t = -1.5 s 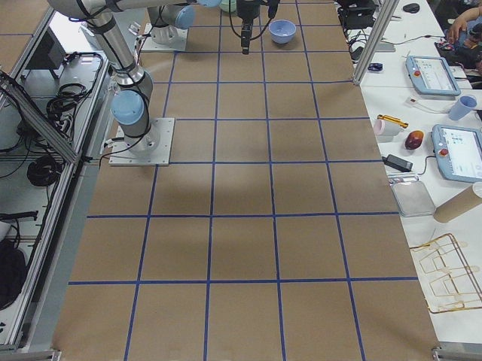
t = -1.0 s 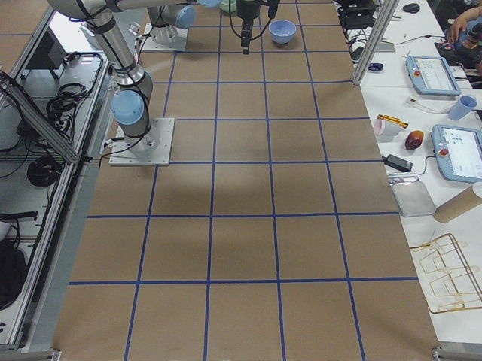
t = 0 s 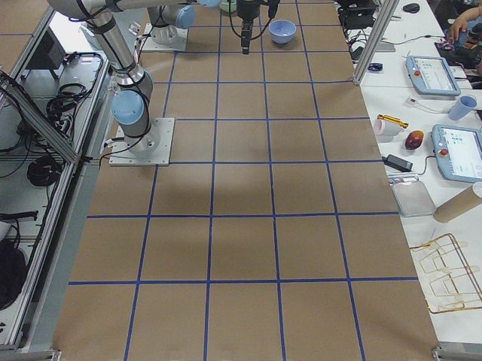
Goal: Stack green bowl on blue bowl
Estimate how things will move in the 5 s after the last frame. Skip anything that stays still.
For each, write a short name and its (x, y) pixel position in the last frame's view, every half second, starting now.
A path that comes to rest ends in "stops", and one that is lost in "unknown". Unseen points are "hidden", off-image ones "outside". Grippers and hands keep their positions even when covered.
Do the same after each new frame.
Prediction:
green bowl: (230, 5) (230, 5) (230, 5) (230, 5) (229, 3) hidden hidden hidden hidden (272, 1) (277, 6)

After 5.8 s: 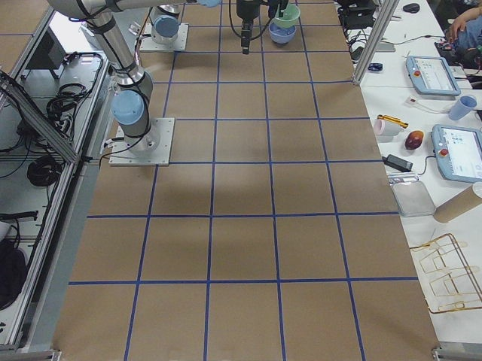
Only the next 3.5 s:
green bowl: (286, 15) (284, 21) (283, 27) stops

